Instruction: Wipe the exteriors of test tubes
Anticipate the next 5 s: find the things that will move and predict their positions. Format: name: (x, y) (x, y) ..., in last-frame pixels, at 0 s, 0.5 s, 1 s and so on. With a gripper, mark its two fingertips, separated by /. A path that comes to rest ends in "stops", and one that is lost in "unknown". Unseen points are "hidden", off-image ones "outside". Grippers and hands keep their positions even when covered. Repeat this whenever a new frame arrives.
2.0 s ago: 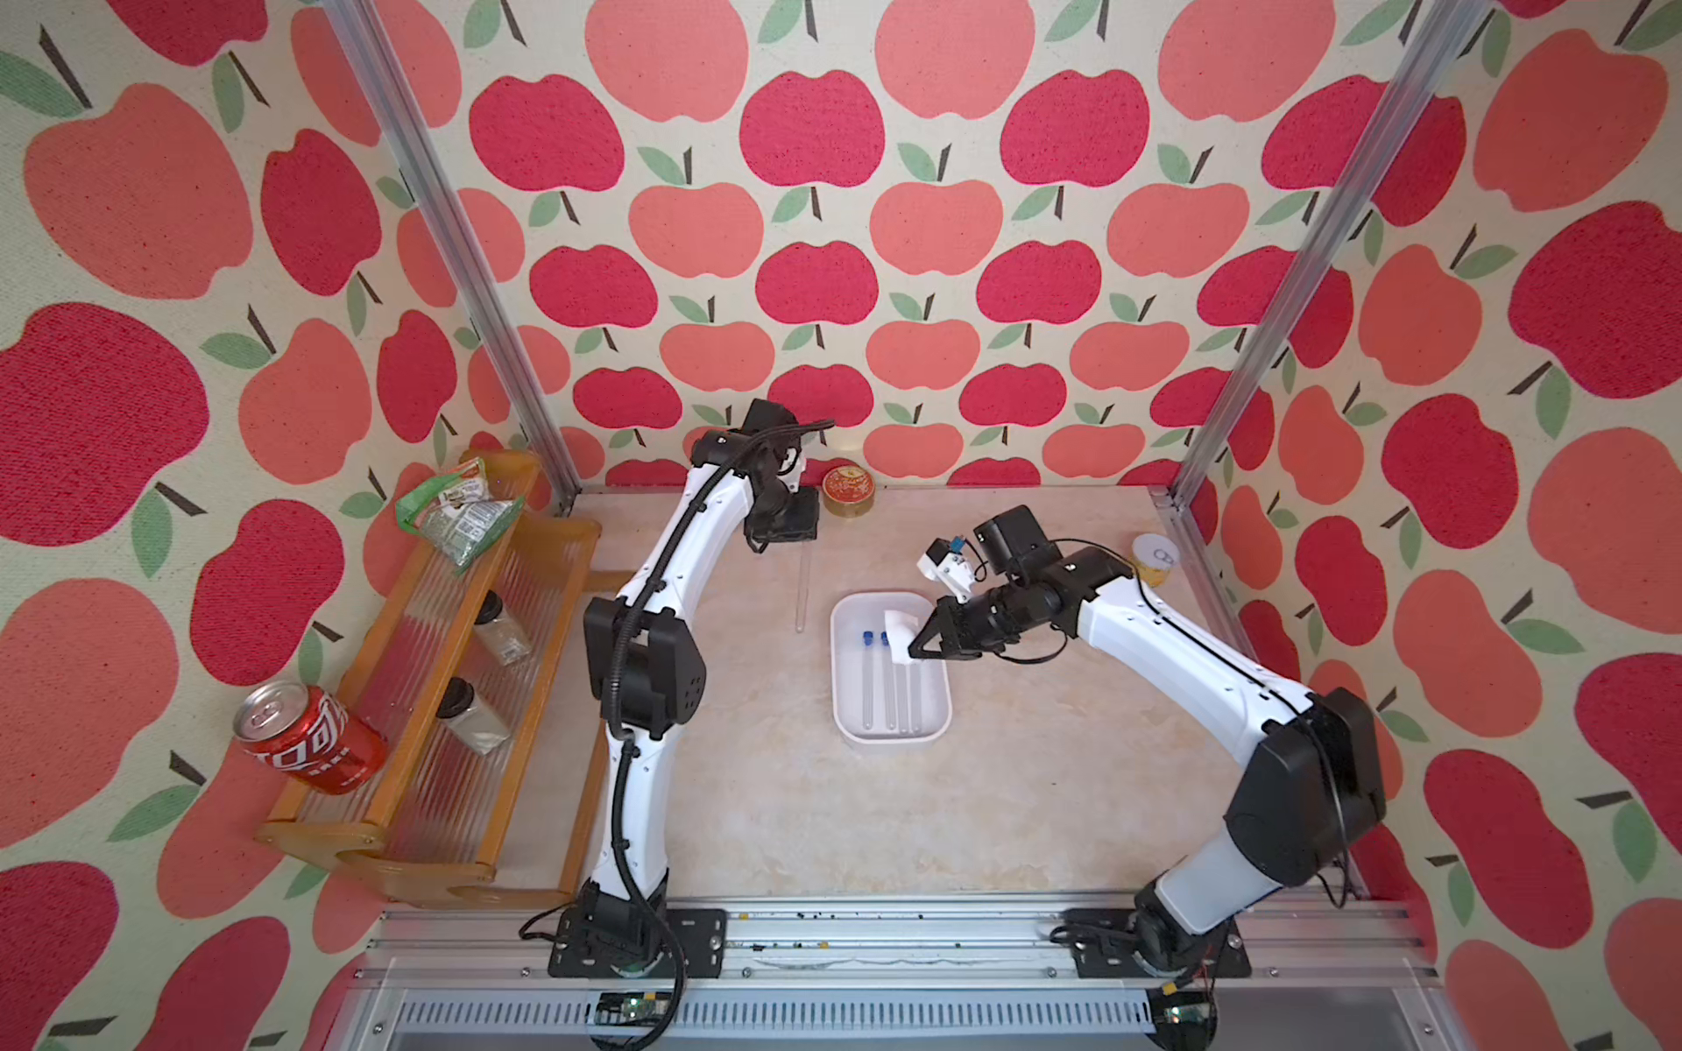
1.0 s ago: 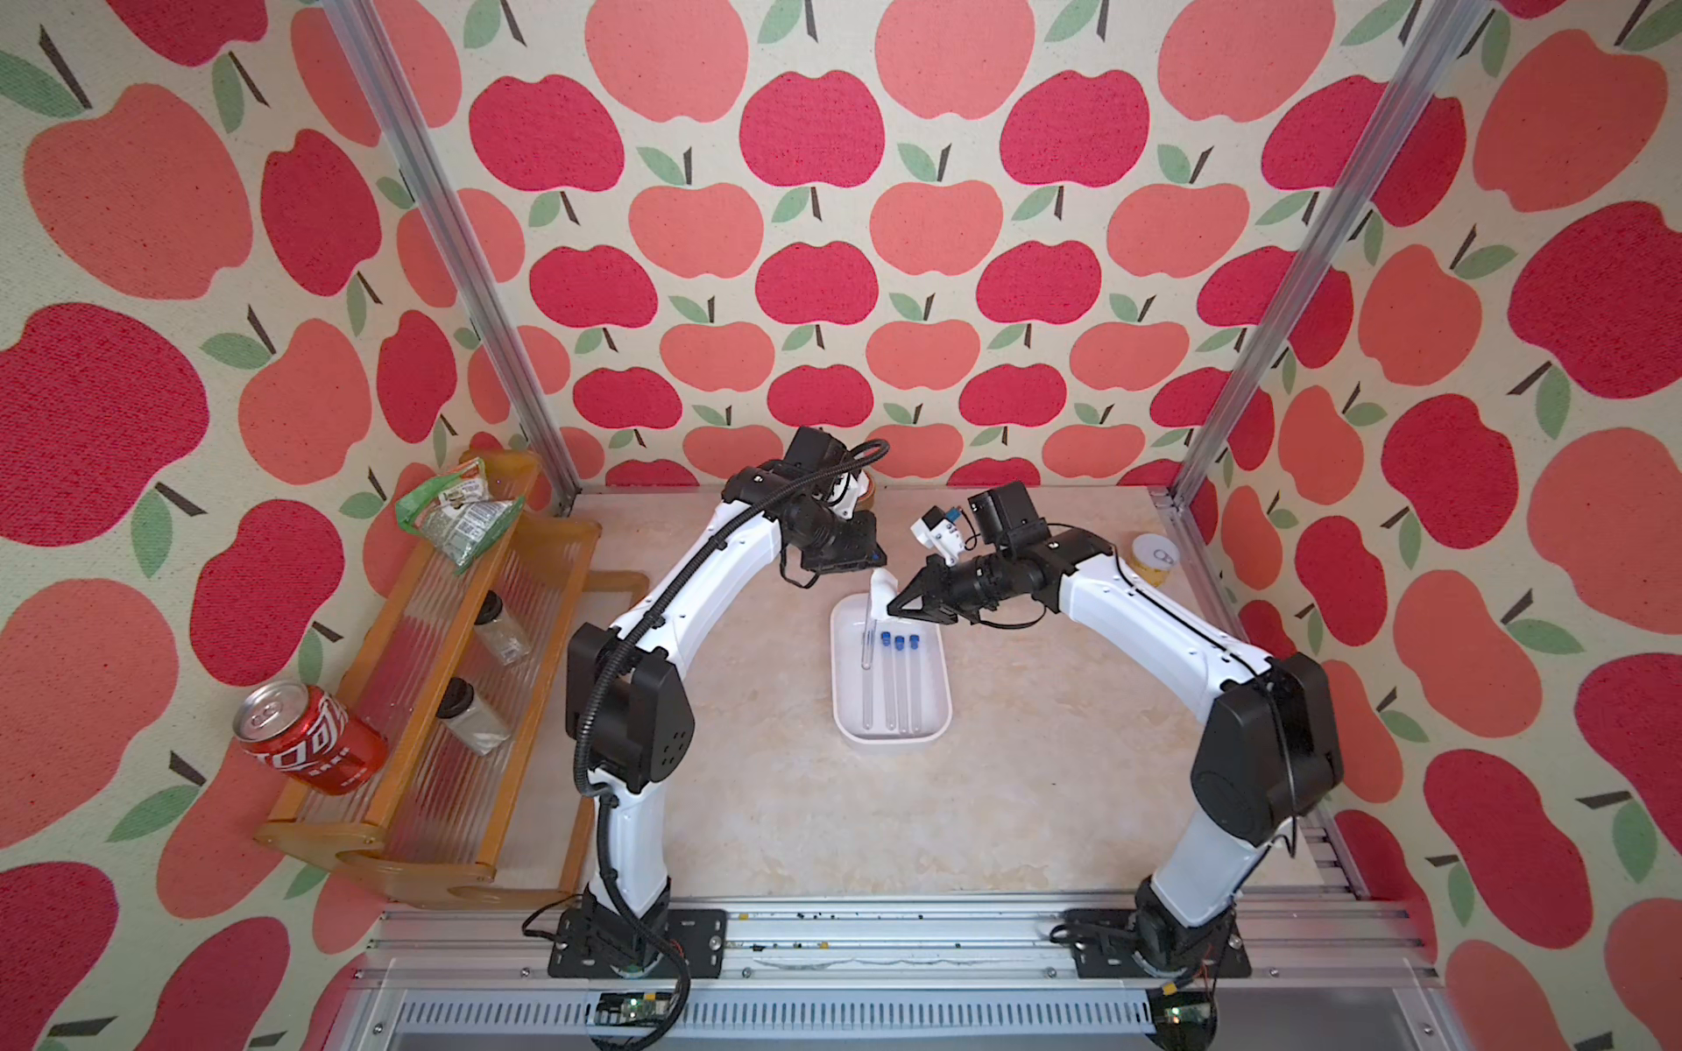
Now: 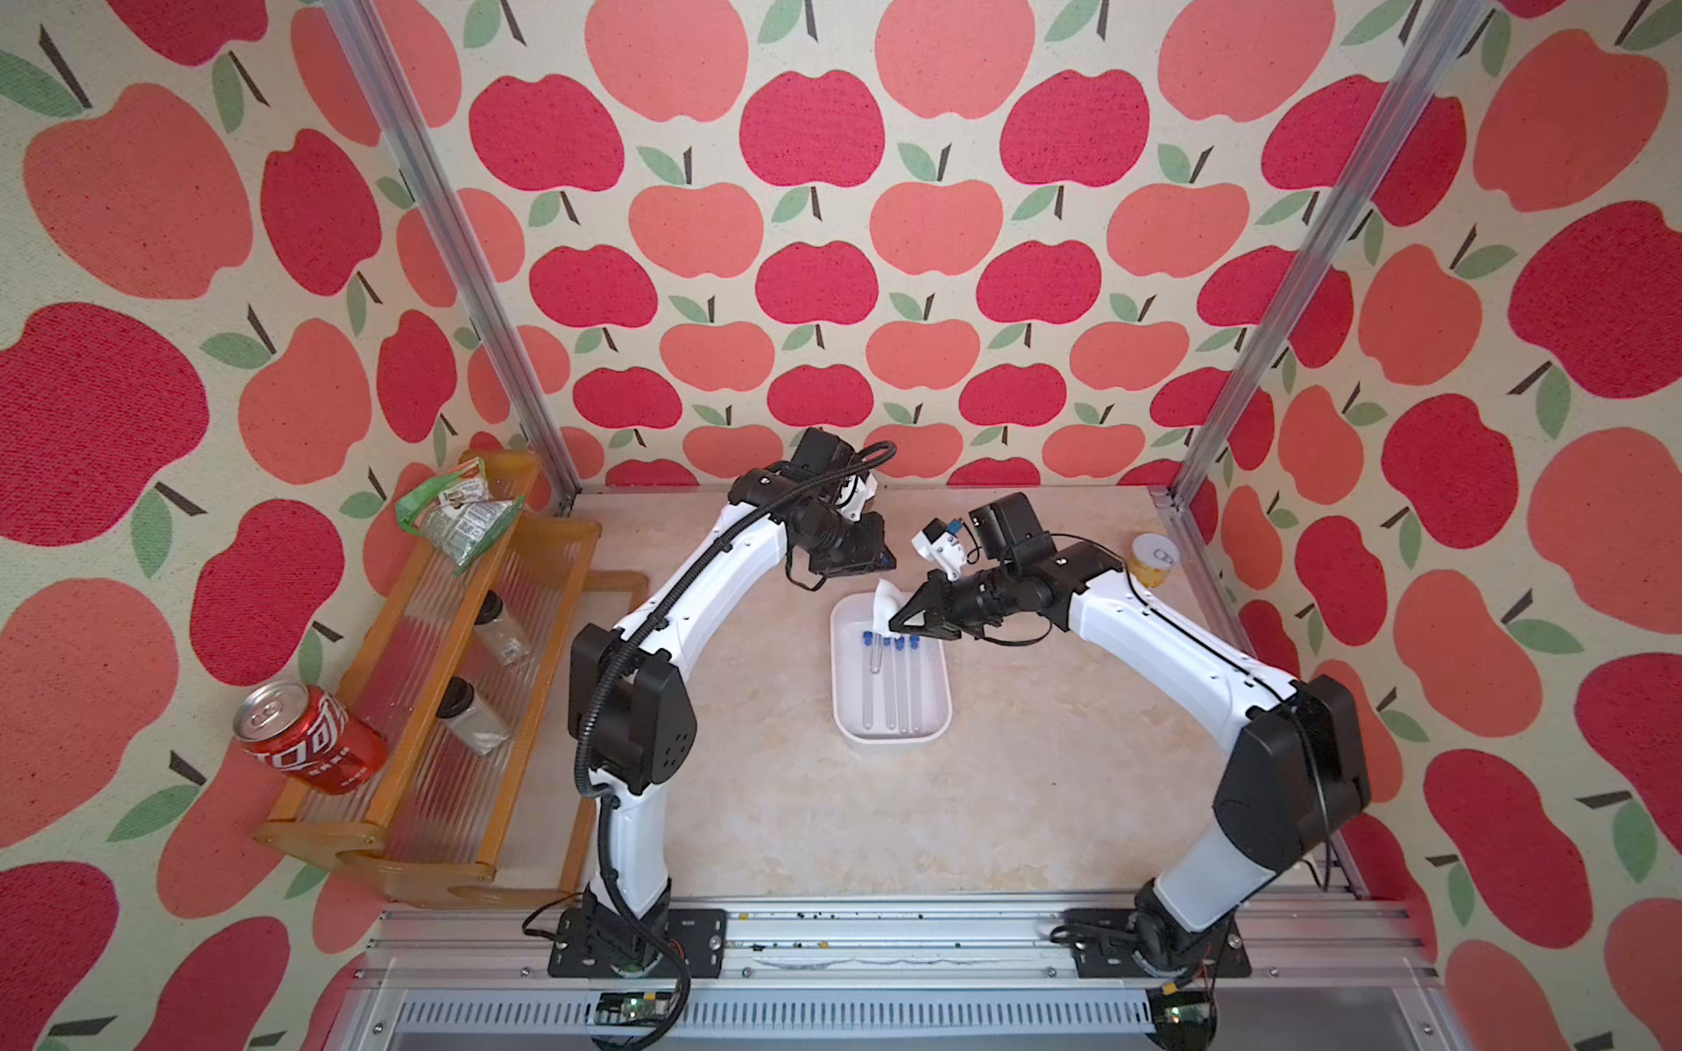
white wipe: (886, 607) (886, 649) (916, 627) (900, 619) (905, 599) (895, 640) (896, 626) (894, 607) (878, 638) (874, 640) (878, 607)
robot's right gripper: (892, 623)/(893, 624) (892, 665)/(893, 665) (934, 649)/(935, 648) (919, 635)/(920, 633) (922, 605)/(923, 604) (904, 658)/(905, 656) (909, 642)/(910, 641) (908, 609)/(909, 607) (895, 662)/(895, 660) (903, 648)/(904, 646) (910, 612)/(911, 610)

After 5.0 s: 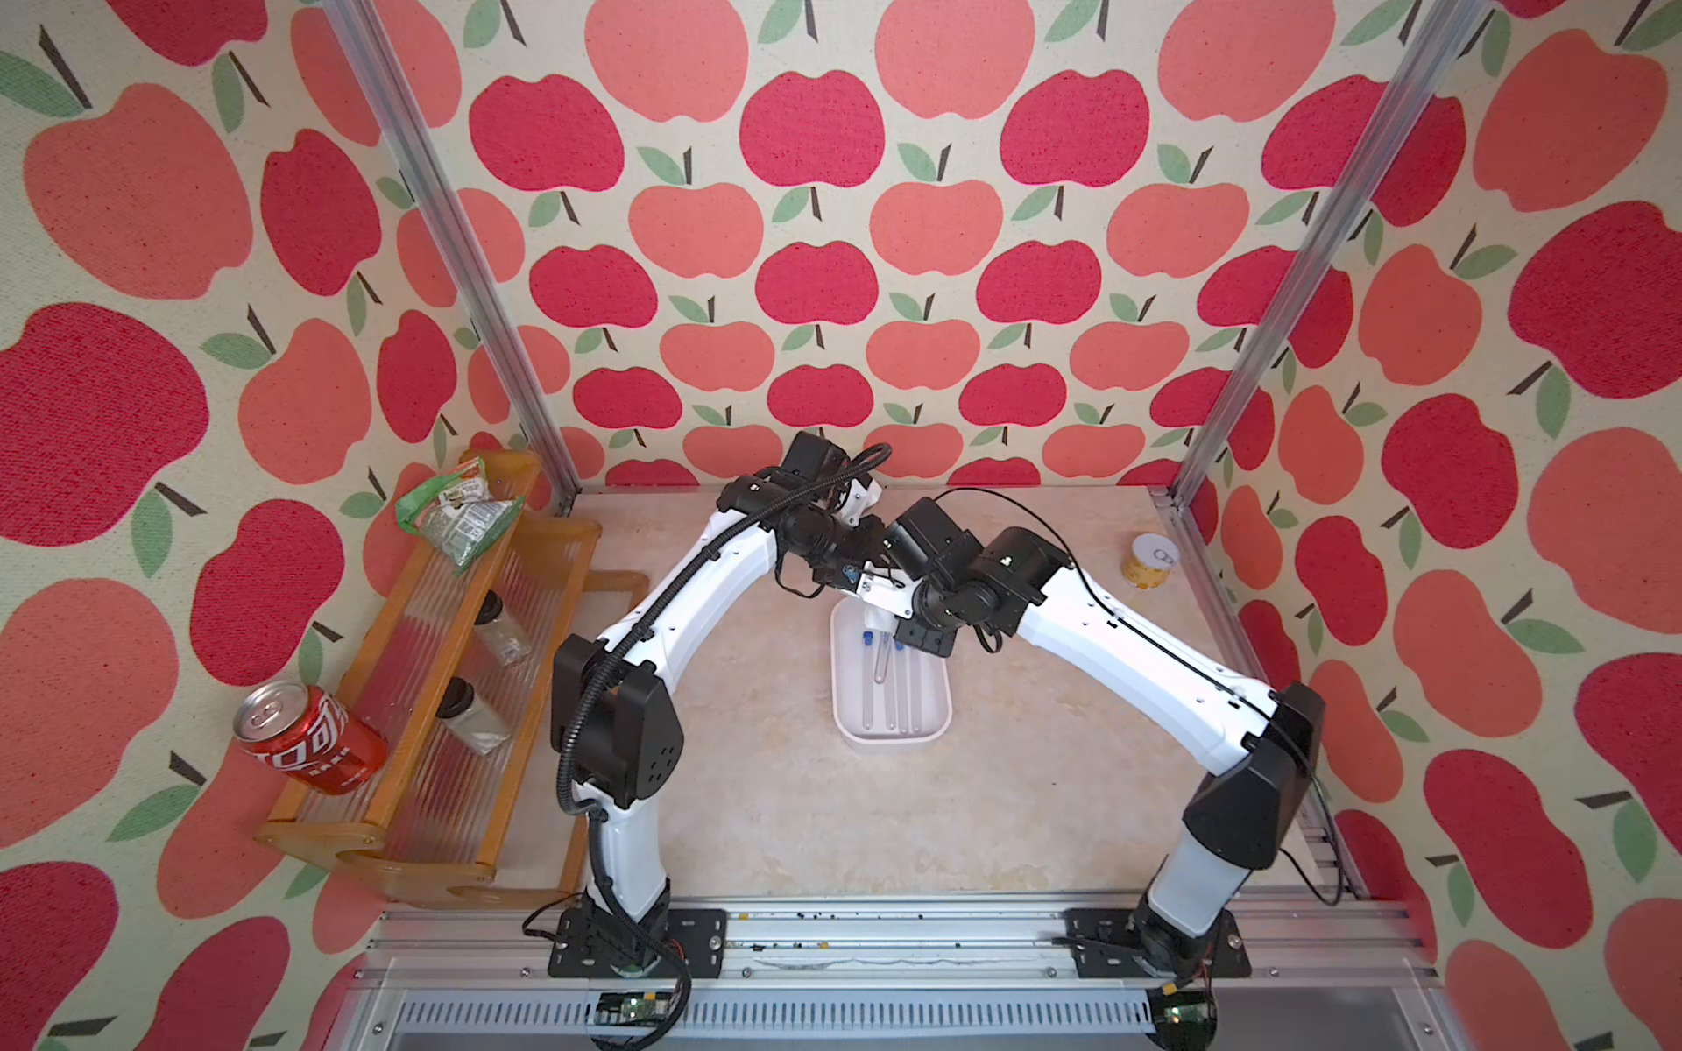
white wipe: (878, 607) (896, 621) (914, 636) (917, 622) (917, 601) (911, 616) (905, 648) (903, 650) (902, 644) (900, 639) (913, 611)
robot's right gripper: (910, 612)/(911, 610) (922, 644)/(922, 642) (947, 657)/(948, 655) (927, 652)/(928, 651) (932, 610)/(933, 608) (925, 610)/(926, 609) (917, 663)/(918, 662) (922, 642)/(923, 641) (915, 638)/(916, 637) (914, 657)/(915, 656) (925, 619)/(926, 618)

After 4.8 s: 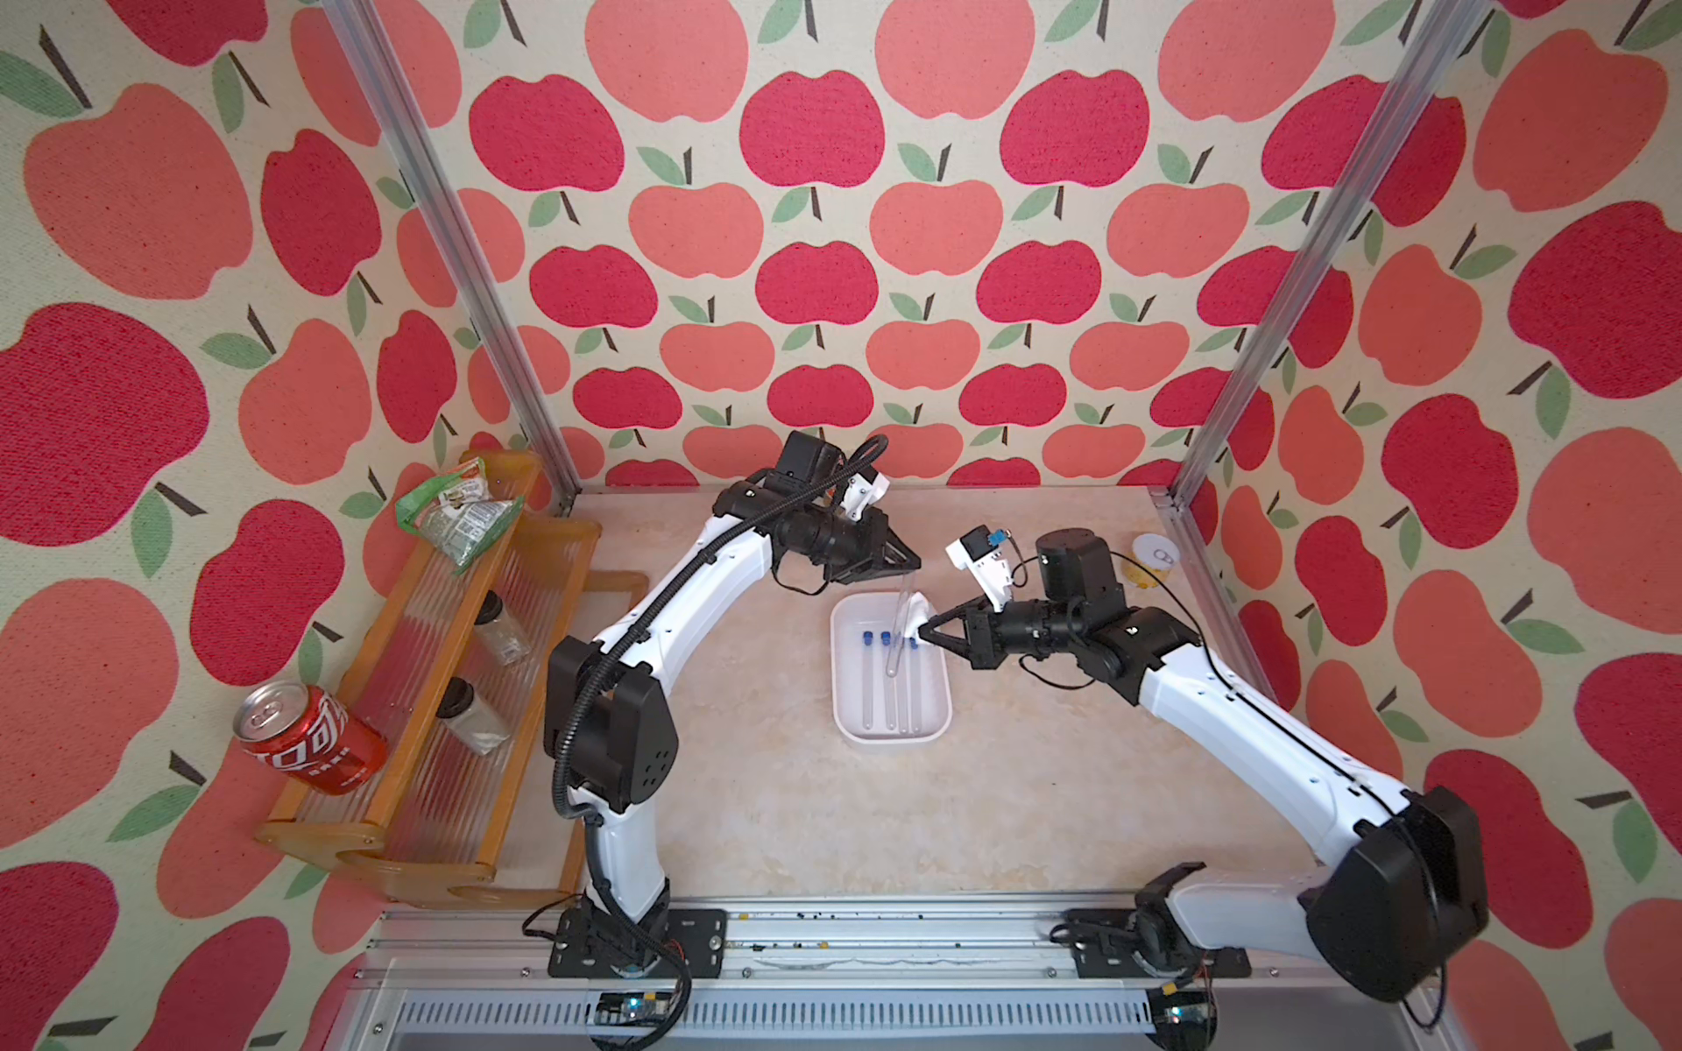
white wipe: (915, 615) (912, 604) (899, 649) (917, 617) (926, 600) (900, 662) (893, 651) (896, 619) (886, 665) (898, 636) (891, 634)
robot's right gripper: (922, 630)/(922, 629) (922, 619)/(923, 619) (911, 667)/(911, 666) (926, 634)/(926, 634) (939, 602)/(940, 602) (910, 687)/(911, 686) (904, 670)/(905, 670) (907, 623)/(908, 623) (890, 691)/(892, 691) (902, 659)/(903, 659) (896, 636)/(897, 636)

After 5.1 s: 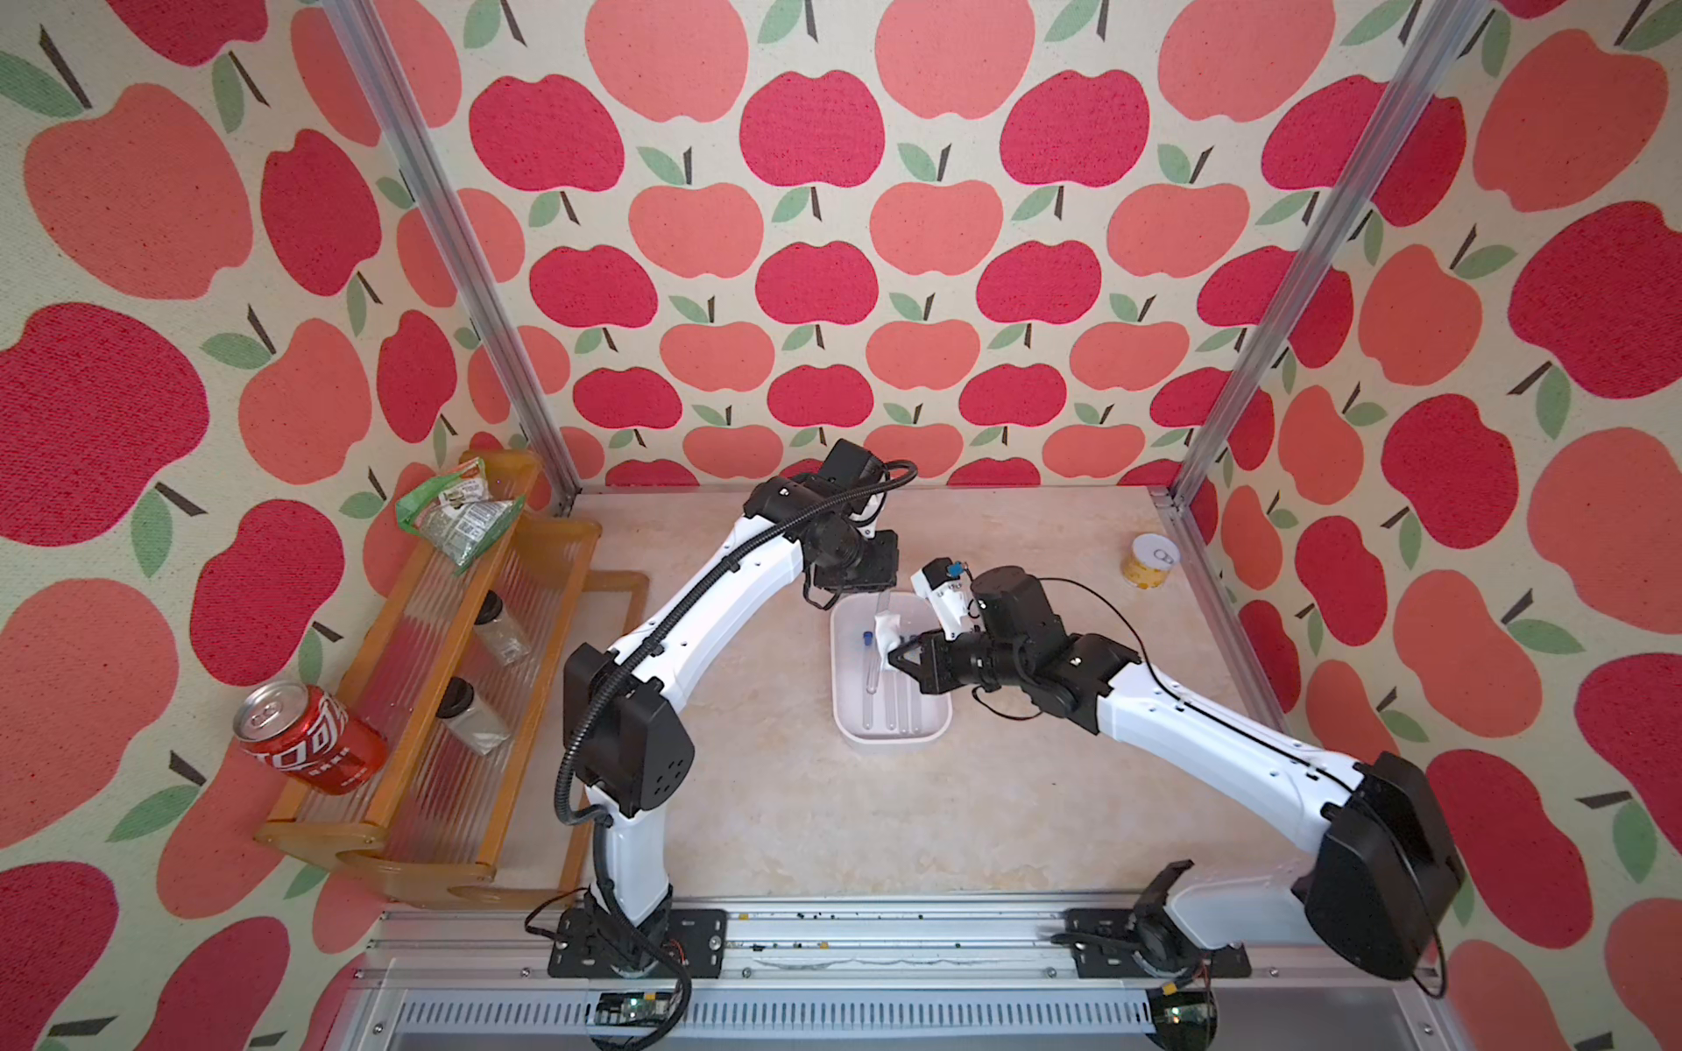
white wipe: (888, 636) (884, 660) (901, 607) (893, 673) (893, 702) (908, 665) (922, 628) (922, 624) (904, 658) (892, 664) (913, 653)
robot's right gripper: (890, 655)/(891, 655) (898, 676)/(899, 676) (904, 622)/(906, 622) (883, 690)/(884, 690) (901, 716)/(902, 715) (909, 690)/(910, 690) (923, 644)/(924, 643) (922, 634)/(922, 634) (907, 672)/(908, 671) (899, 693)/(899, 693) (926, 669)/(927, 668)

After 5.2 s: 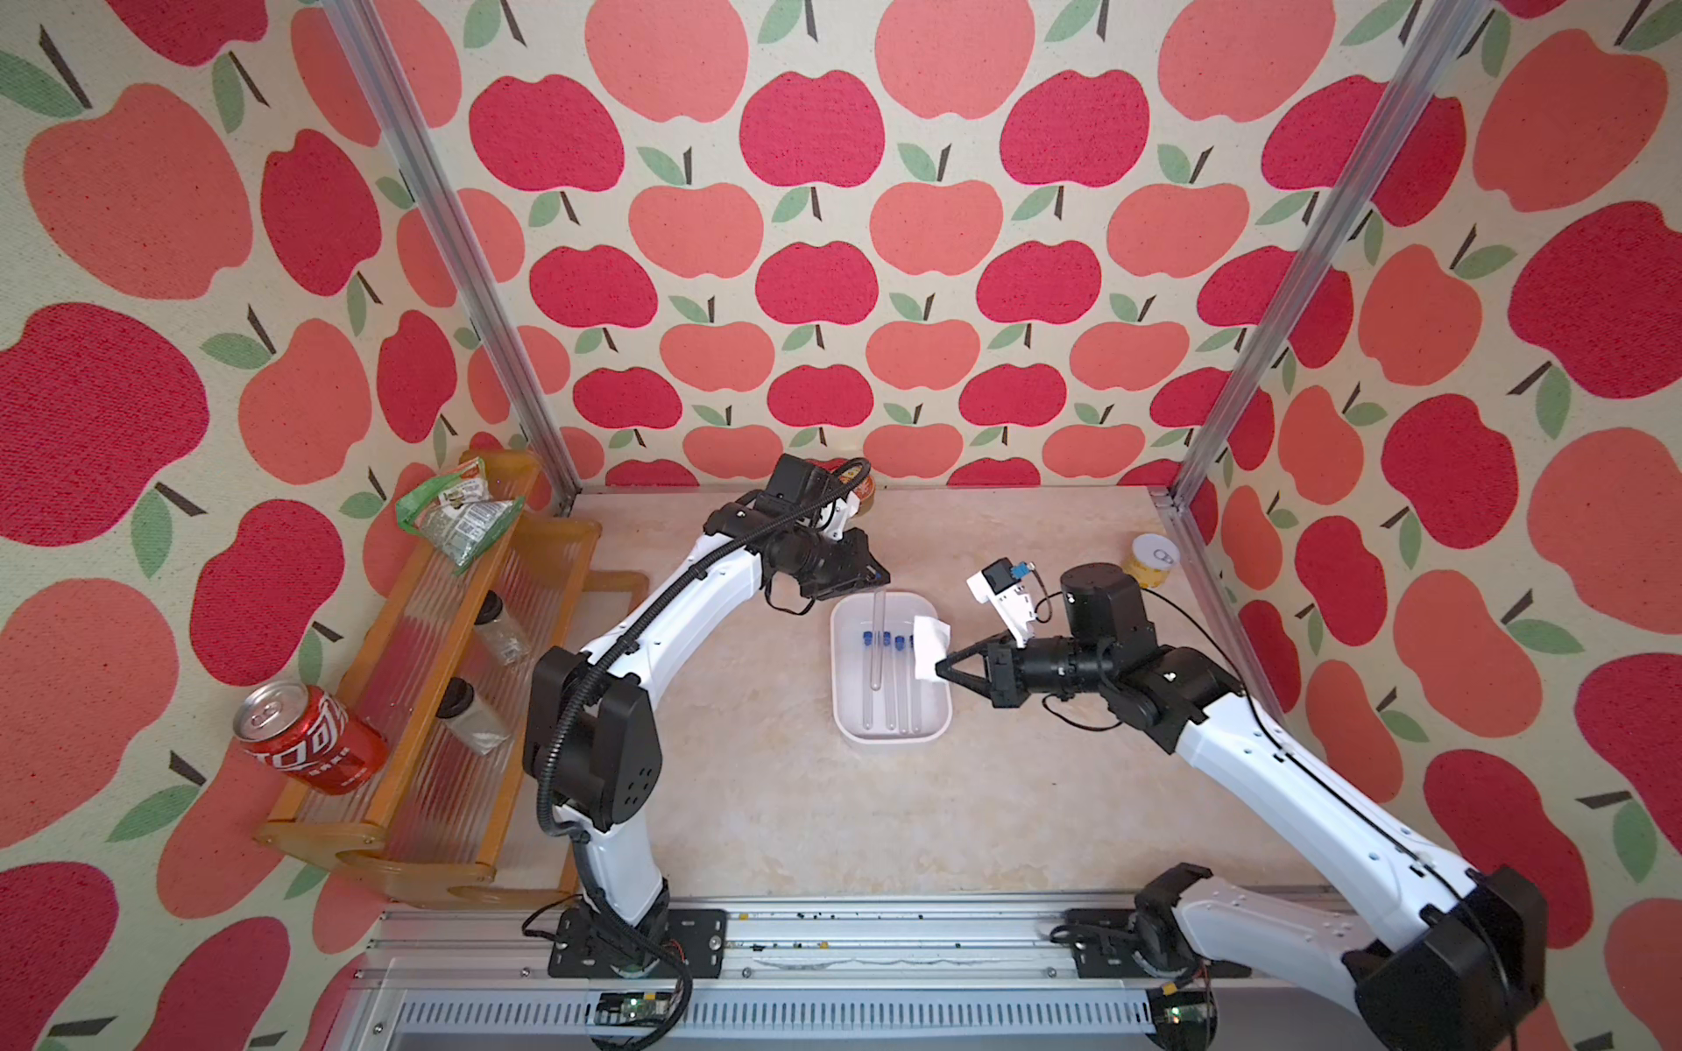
blue-capped test tube: (878, 633) (872, 650) (867, 666) (855, 675) stops
white wipe: (930, 646) (970, 661) (1009, 675) (1023, 684) (1026, 684) (1030, 686) (1032, 691) stops
robot's left gripper: (878, 582)/(885, 580) (880, 608)/(888, 607) (876, 606)/(884, 606) (862, 615)/(870, 616) (859, 625)/(867, 627) (856, 629)/(867, 632) (854, 629)/(870, 632) (805, 611)/(864, 609) (704, 647)/(769, 624) (656, 647)/(720, 634) (632, 642)/(696, 637)
robot's right gripper: (939, 668)/(940, 667) (996, 670)/(998, 669) (1027, 702)/(1028, 702) (1026, 705)/(1027, 705) (1026, 706)/(1027, 706) (1031, 707)/(1032, 707) (1039, 704)/(1041, 704) (1016, 691)/(1044, 698) (1016, 670)/(1069, 680) (1076, 588)/(1128, 607) (1101, 622)/(1166, 632)

